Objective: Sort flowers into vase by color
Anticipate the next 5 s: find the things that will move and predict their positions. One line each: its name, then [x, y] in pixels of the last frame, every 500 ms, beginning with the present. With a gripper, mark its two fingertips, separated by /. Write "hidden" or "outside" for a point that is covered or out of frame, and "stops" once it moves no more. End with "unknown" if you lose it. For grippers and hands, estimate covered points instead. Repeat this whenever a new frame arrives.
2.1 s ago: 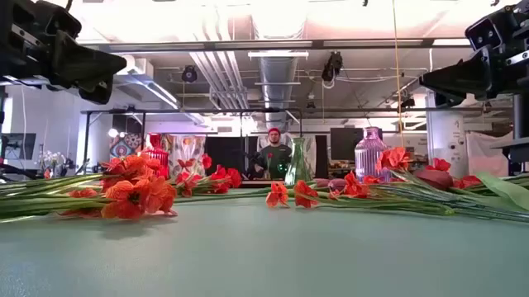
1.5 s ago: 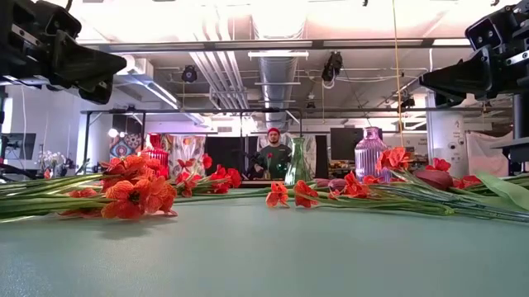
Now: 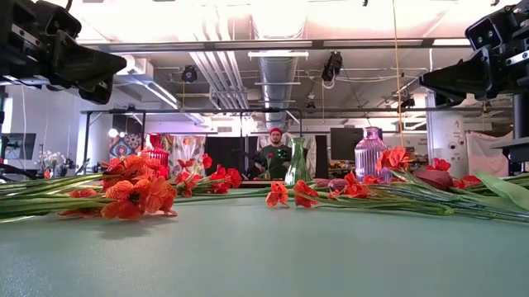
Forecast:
orange flower bunch: [379, 193] [379, 193] [379, 193] [379, 193] [379, 193] [379, 193] [379, 193] [379, 193] [375, 193] [360, 190] [341, 170]
robot's left gripper: [123, 63]/[123, 63] [123, 31]/[123, 31] outside outside outside [179, 51]/[179, 51] [120, 41]/[120, 41] [114, 35]/[114, 35] [119, 37]/[119, 37] stops
robot's right gripper: [425, 89]/[423, 90] [415, 72]/[414, 74] [413, 69]/[413, 71] [405, 74]/[404, 76] [396, 72]/[396, 75] [428, 75]/[429, 78] [463, 77]/[467, 88] [442, 156]/[460, 160] [428, 198]/[444, 197] [417, 204]/[425, 204] [417, 197]/[418, 197]

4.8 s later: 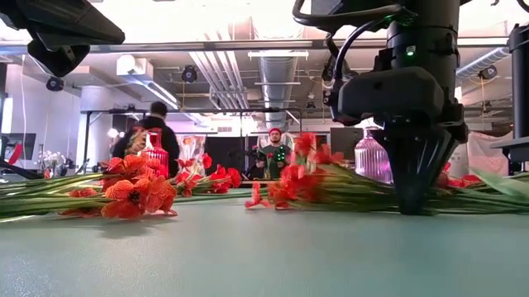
orange flower bunch: [347, 186] [331, 144] [279, 38] [257, 17] [272, 21] [286, 26] [307, 48] [303, 54] [304, 63] [299, 99] [301, 104]
robot's left gripper: [122, 36]/[122, 36] [122, 32]/[122, 32] [142, 34]/[142, 34] outside [152, 51]/[152, 51] [145, 60]/[145, 60] [145, 61]/[145, 61] [149, 60]/[149, 60] [149, 60]/[149, 60] [149, 60]/[149, 60] [136, 74]/[136, 74]
robot's right gripper: [417, 204]/[419, 204] [398, 151]/[398, 151] [304, 56]/[304, 57] [255, 21]/[255, 21] [274, 2]/[274, 3] [283, 39]/[283, 39] [301, 70]/[301, 70] [300, 79]/[300, 79] [297, 82]/[302, 84] [297, 100]/[305, 102] [303, 91]/[316, 96]

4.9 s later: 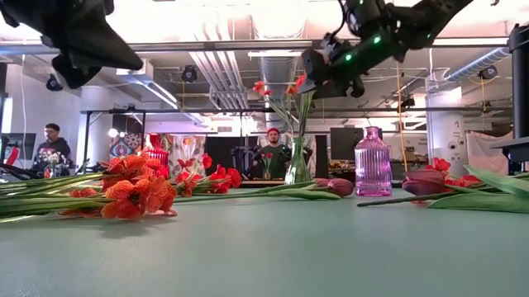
dark red tulip: [294, 192] [294, 192] [294, 192] [294, 192] [294, 192] [294, 192] [293, 178] [222, 43] [211, 45] [201, 46] [193, 49]
robot's left gripper: [141, 66]/[141, 66] [132, 71]/[132, 70] [187, 64]/[186, 54] [241, 116]/[243, 112] [272, 179]/[276, 182] [279, 201]/[282, 203] [271, 176]/[271, 176] [228, 39]/[228, 39] [198, 14]/[198, 14] [193, 39]/[193, 39] [197, 49]/[197, 49]
robot's right gripper: [301, 93]/[313, 98] [310, 85]/[323, 93] [307, 73]/[316, 86] [325, 73]/[330, 87] [329, 76]/[334, 90] [329, 77]/[335, 91] [336, 82]/[341, 94] [340, 41]/[343, 58] [317, 50]/[321, 65] [312, 53]/[317, 68] [311, 51]/[316, 66]

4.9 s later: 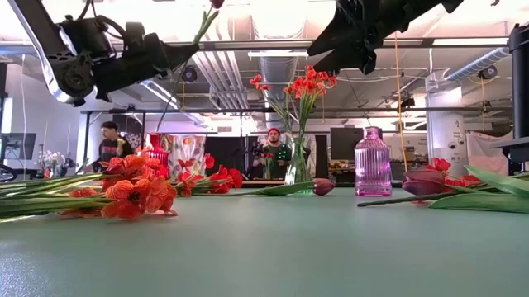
dark red tulip: [193, 48] [193, 52] [192, 57] [191, 60] [191, 60] [187, 75] [180, 90] [173, 91] stops
robot's left gripper: [197, 48]/[197, 48] [196, 56]/[196, 56] [194, 61]/[194, 61] [193, 65]/[193, 65] [193, 65]/[193, 65] [193, 66]/[193, 64] [190, 68]/[192, 65] [180, 57]/[182, 53] [166, 59]/[166, 55] [181, 58]/[175, 51] [180, 104]/[176, 97]
robot's right gripper: [311, 51]/[316, 66] [311, 51]/[316, 66] [311, 52]/[316, 67] [311, 52]/[316, 67] [310, 49]/[314, 64] [310, 49]/[314, 64] [310, 49]/[315, 64] [310, 49]/[314, 64] [310, 49]/[315, 64] [330, 36]/[331, 64] [406, 62]/[411, 93]

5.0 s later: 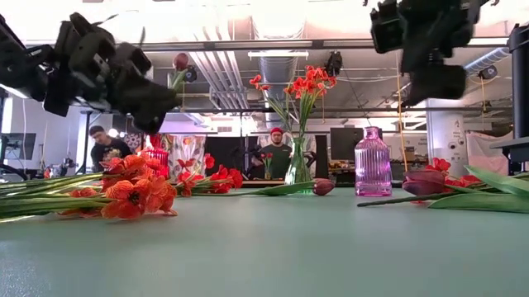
dark red tulip: [478, 191] [478, 191] [478, 191] [478, 191] [479, 191] [461, 167] [439, 136] [404, 122] [374, 124] [348, 123] [330, 117]
red flower bunch: [489, 188] [489, 188] [490, 188] [490, 188] [491, 188] [483, 159] [473, 122] [440, 98] [417, 76] [408, 63] [399, 67]
robot's left gripper: [180, 104]/[176, 97] [125, 152]/[121, 144] [163, 109]/[159, 102] [185, 107]/[183, 101] [201, 113]/[199, 108] [222, 119]/[219, 115] [233, 106]/[231, 102] [228, 108]/[226, 104] [235, 85]/[233, 81] [236, 67]/[233, 61] [255, 44]/[249, 27]
robot's right gripper: [406, 62]/[411, 93] outside outside outside outside outside [518, 99]/[518, 99] [439, 74]/[439, 74] [401, 55]/[401, 55] [413, 48]/[413, 48] [400, 48]/[400, 48]

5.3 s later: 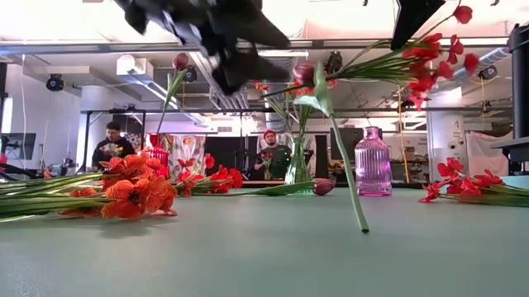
dark red tulip: [329, 118] [333, 122] [333, 122] [320, 126] [311, 158] [301, 190] [298, 204] [298, 204] [284, 205] stops
red flower bunch: [400, 66] [402, 64] [401, 63] [401, 63] [404, 76] [407, 88] [408, 99] [435, 120] [471, 190] stops
robot's left gripper: [289, 80]/[291, 53] [322, 121]/[333, 97] [337, 127]/[350, 106] [344, 103]/[344, 102] [312, 109]/[313, 101] [302, 119]/[302, 90] [227, 105]/[217, 81] [226, 82]/[216, 62] [231, 80]/[222, 62] [259, 45]/[252, 22] [273, 50]/[270, 27]
robot's right gripper: [397, 48]/[397, 48] [395, 47]/[395, 47] [392, 47]/[392, 47] [392, 47]/[392, 47] [393, 47]/[393, 47] [406, 50]/[406, 50] [416, 54]/[416, 54] [453, 63]/[453, 63] [492, 65]/[470, 76] [479, 91]/[455, 106] [500, 56]/[522, 77]

